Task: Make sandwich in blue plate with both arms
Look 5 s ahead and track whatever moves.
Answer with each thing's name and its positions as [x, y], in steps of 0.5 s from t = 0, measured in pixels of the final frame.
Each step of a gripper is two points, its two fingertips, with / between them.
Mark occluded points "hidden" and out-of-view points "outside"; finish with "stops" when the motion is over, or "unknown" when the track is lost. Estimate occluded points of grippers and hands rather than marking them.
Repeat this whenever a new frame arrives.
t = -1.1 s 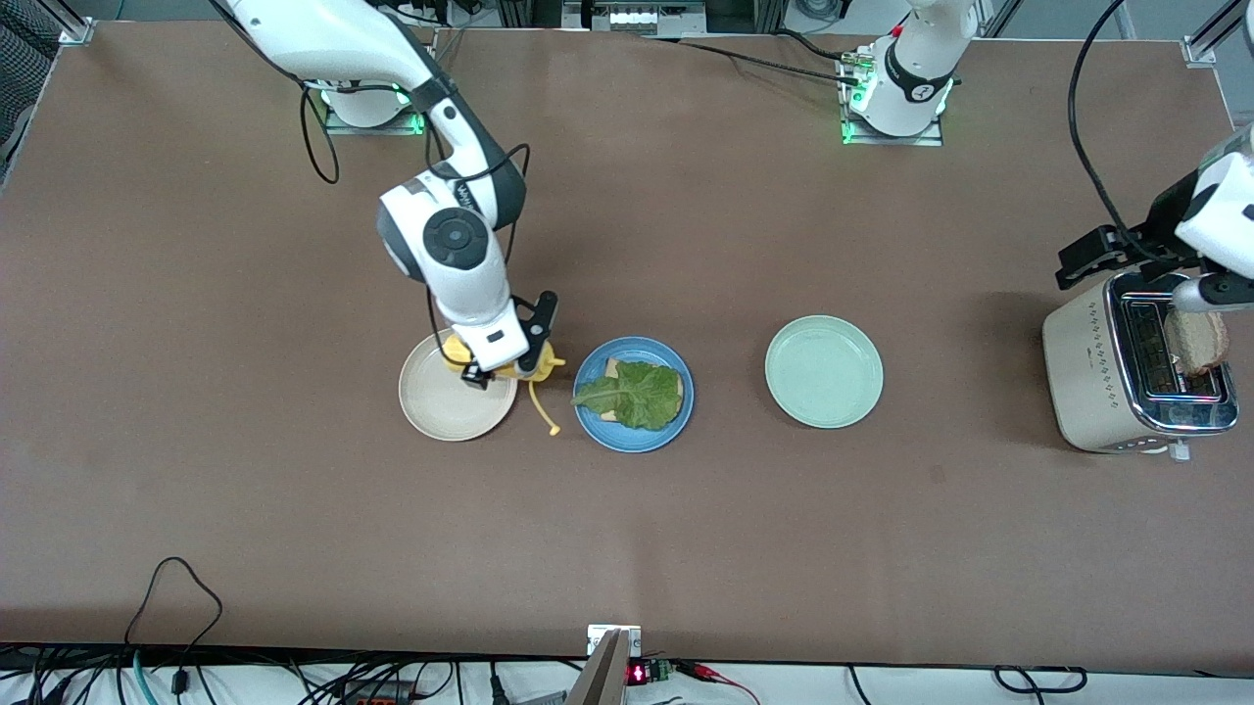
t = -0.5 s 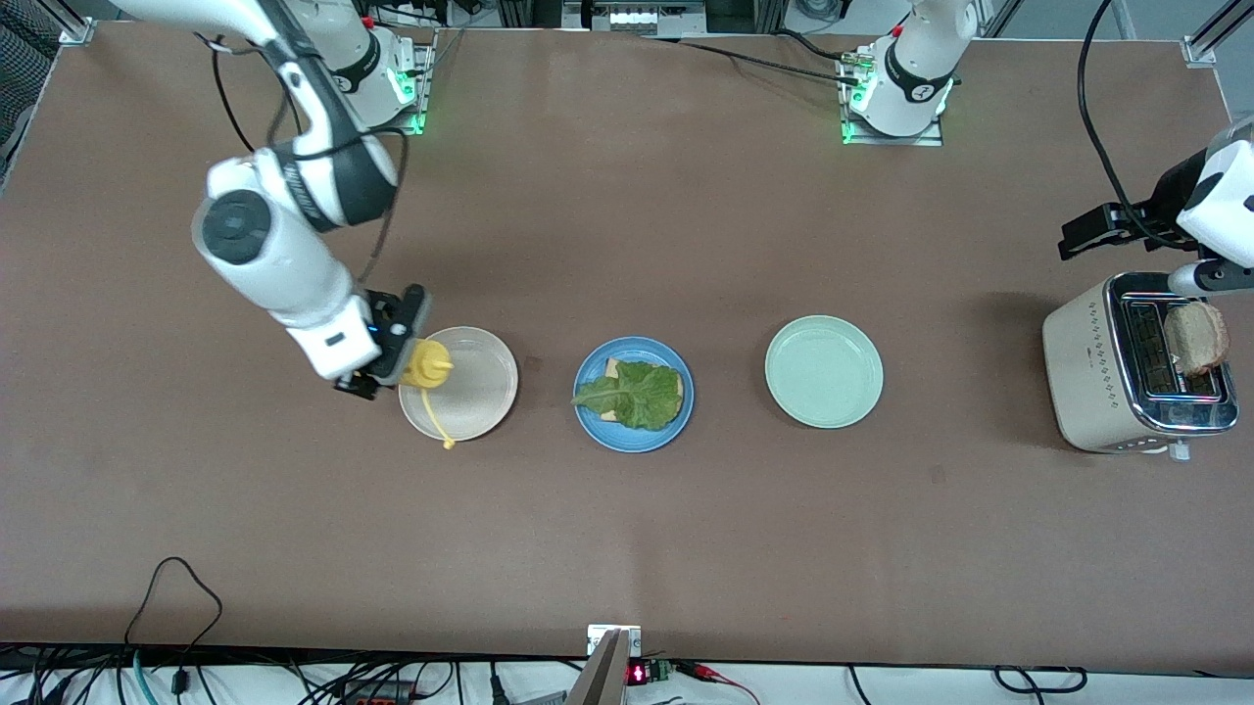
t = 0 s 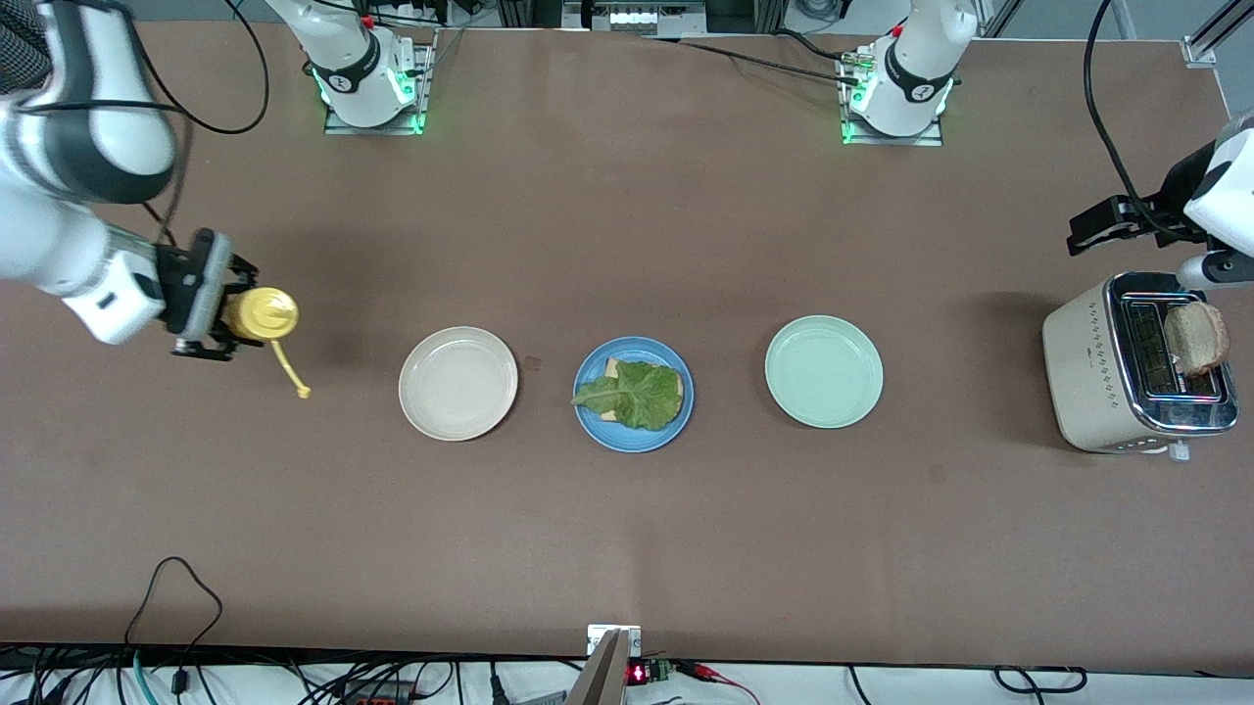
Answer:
yellow mustard bottle: [263, 315] [203, 298] [197, 295] [208, 302] [213, 304] stops
slice of toast: [1195, 337] [1195, 337] [1195, 337] [1195, 337] [1195, 336] [1194, 335] [1201, 331] [1203, 311] [942, 369] [810, 385] [731, 385]
robot's left gripper: [1073, 248]/[1154, 241] [1086, 251]/[1165, 242] [1110, 252]/[1189, 250] [1251, 287]/outside [1204, 331]/outside [1192, 336]/[1219, 338] [1211, 328]/[1219, 329] outside [985, 356]/[990, 357] [755, 409]/[757, 409] [679, 378]/[680, 379]
robot's right gripper: [255, 344]/[266, 306] [210, 321]/[216, 286] [223, 315]/[229, 284] [229, 324]/[235, 294] [240, 325]/[246, 294] [207, 337]/[221, 289] [120, 320]/[142, 271] outside/[20, 229] [40, 265]/[86, 196] [155, 272]/[222, 234] [149, 264]/[222, 252]

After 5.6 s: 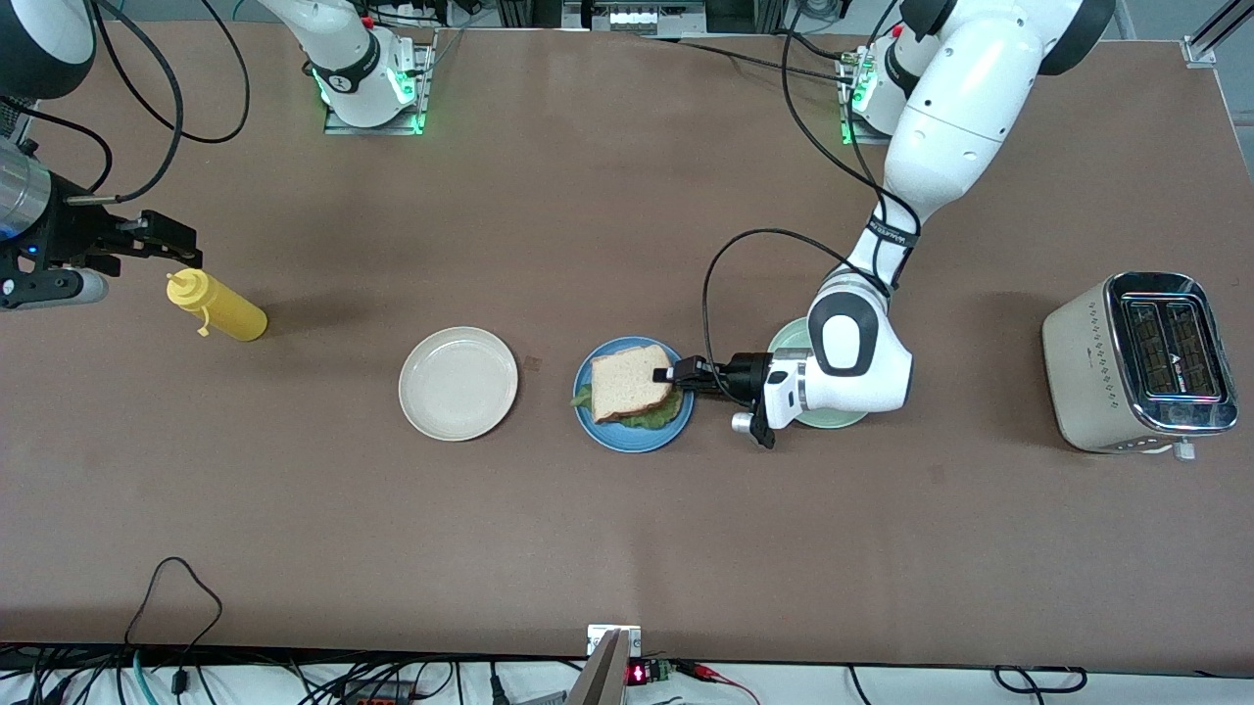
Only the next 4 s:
robot's left gripper: [653, 377]/[656, 378] [665, 381]/[680, 393] [736, 405]/[769, 417] [867, 405]/[919, 417] [1017, 360]/[1082, 366] [1082, 293]/[1156, 301] [1030, 275]/[1106, 281] [1040, 251]/[1115, 257] [1035, 253]/[1110, 259]
robot's right gripper: [121, 269]/[196, 262] [143, 278]/[217, 269] [131, 282]/[206, 275] [135, 285]/[209, 277] [138, 293]/[211, 285] stops

